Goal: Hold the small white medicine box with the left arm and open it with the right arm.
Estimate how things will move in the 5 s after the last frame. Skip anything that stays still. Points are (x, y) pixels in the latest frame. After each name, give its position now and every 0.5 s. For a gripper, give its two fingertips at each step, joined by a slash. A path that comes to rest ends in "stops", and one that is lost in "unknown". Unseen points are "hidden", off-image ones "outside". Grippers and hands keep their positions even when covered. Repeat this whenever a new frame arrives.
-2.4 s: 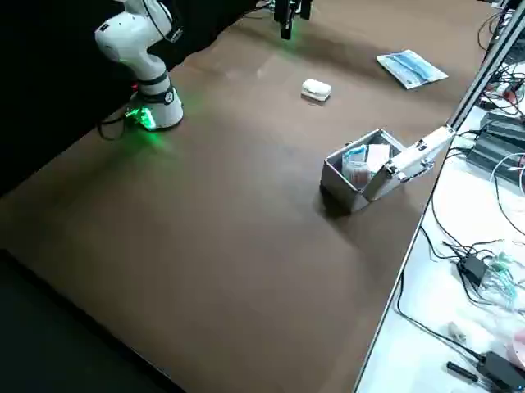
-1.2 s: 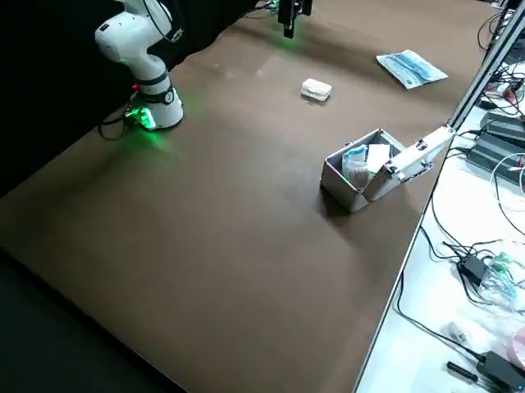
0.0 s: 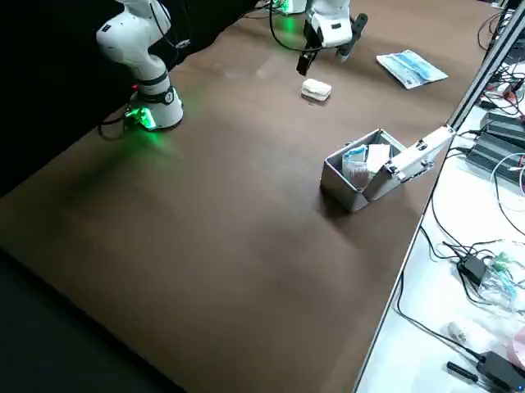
left gripper: (302, 74)/(320, 52) (299, 80)/(318, 59) (297, 87)/(317, 66) (297, 91)/(318, 72) (299, 95)/(321, 79) (299, 95)/(321, 81) (299, 95)/(322, 84) (299, 95)/(322, 86) (300, 94)/(324, 88) (302, 94)/(325, 90) (303, 93)/(326, 92)
right gripper: outside outside (396, 25)/(408, 25) (382, 29)/(394, 34) (358, 34)/(372, 50) (348, 47)/(362, 62) (339, 59)/(352, 74) (330, 71)/(343, 85) (328, 75)/(339, 89) (326, 79)/(335, 93) (325, 82)/(332, 95)

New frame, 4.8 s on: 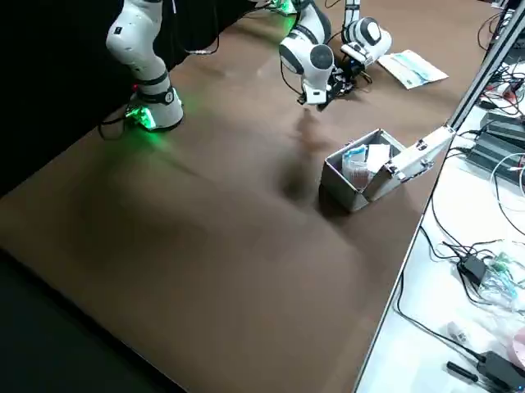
left gripper: (303, 93)/(326, 91) (304, 92)/(326, 93) (304, 91)/(326, 93) (304, 91)/(326, 93) (305, 91)/(326, 93) (305, 90)/(326, 93) (306, 90)/(327, 92) (308, 89)/(327, 91) stops

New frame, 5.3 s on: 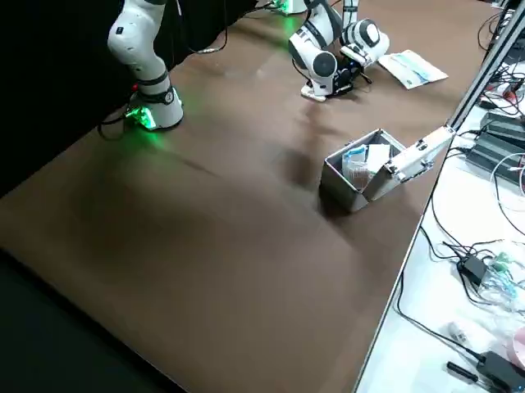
right gripper: (326, 84)/(332, 94) (330, 82)/(337, 96) (333, 77)/(346, 91) (338, 70)/(356, 85) (348, 61)/(368, 74) (371, 42)/(387, 57) (388, 29)/(405, 42) (404, 17)/(423, 27) outside outside outside

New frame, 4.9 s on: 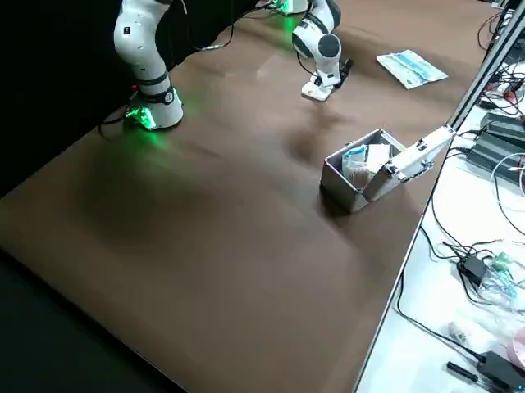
left gripper: (319, 82)/(322, 80) (324, 78)/(327, 76) (329, 73)/(332, 72) (333, 68)/(337, 67) (340, 52)/(343, 51) (336, 40)/(339, 39) (329, 28)/(333, 27) (321, 24)/(328, 19) (313, 29)/(324, 17) (304, 35)/(321, 16) (301, 40)/(320, 20)

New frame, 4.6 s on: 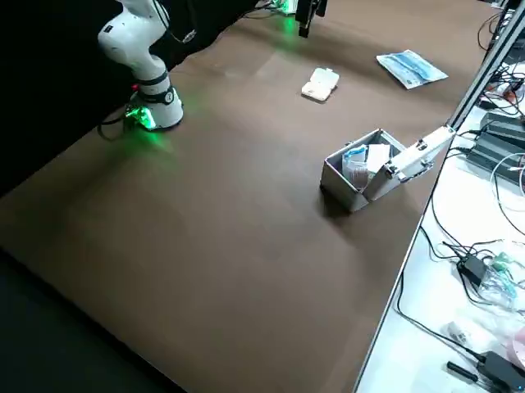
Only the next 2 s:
left gripper: (303, 36)/(321, 16) (301, 42)/(320, 21) (299, 47)/(319, 26) (298, 52)/(318, 31) (298, 52)/(318, 31)

